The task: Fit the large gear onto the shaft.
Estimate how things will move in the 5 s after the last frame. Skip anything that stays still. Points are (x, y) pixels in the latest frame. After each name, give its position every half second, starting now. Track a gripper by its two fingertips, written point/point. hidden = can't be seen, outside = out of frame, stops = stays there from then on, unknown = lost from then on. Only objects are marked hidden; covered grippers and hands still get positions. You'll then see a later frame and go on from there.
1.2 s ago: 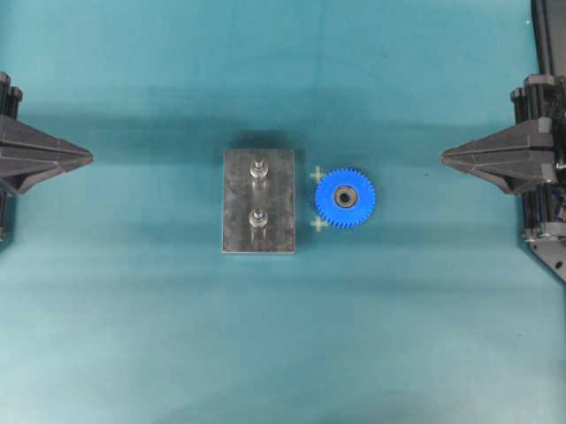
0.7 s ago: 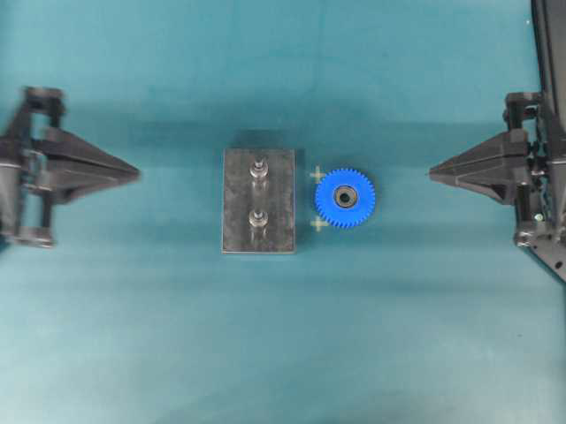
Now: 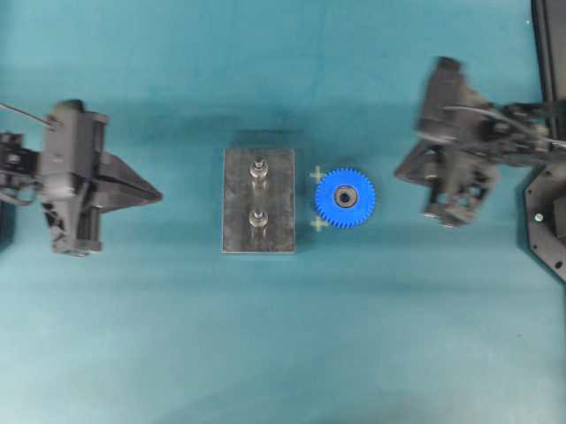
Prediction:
large blue gear: (345, 198) (345, 198) (345, 198) (345, 198) (345, 198) (345, 198) (345, 198) (333, 190) (303, 173) (266, 165) (259, 163)
left gripper: (162, 194)/(162, 198) (174, 197)/(174, 200) (180, 196)/(180, 200) (183, 198)/(183, 201) (187, 198)/(187, 202) (189, 199)/(189, 202) (189, 199)/(189, 202) (188, 198)/(188, 202) (186, 198)/(186, 201) (181, 198)/(181, 201) (180, 198)/(180, 202)
right gripper: (395, 172)/(395, 176) (382, 171)/(380, 178) (349, 187)/(346, 200) (349, 187)/(345, 201) (349, 188)/(344, 203) (349, 188)/(344, 204) (348, 190)/(343, 205) (336, 183)/(332, 196) (306, 165)/(301, 178) (270, 157)/(265, 170) (262, 155)/(257, 168)

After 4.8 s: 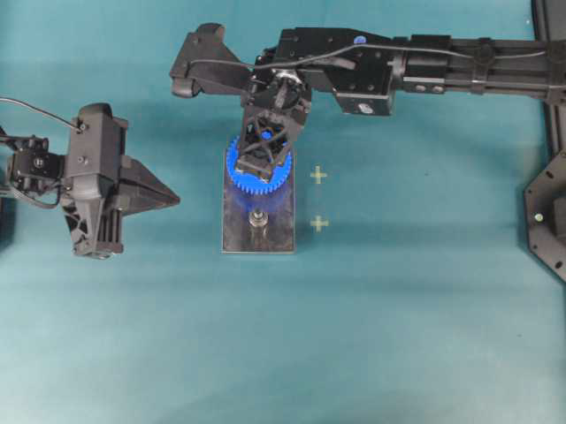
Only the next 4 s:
right gripper: (262, 155)/(256, 169) (262, 154)/(258, 167) (262, 153)/(257, 167) (260, 154)/(255, 168) (250, 159)/(245, 171) (254, 157)/(249, 170) (261, 156)/(256, 171) (280, 153)/(274, 172) (304, 157)/(298, 177)

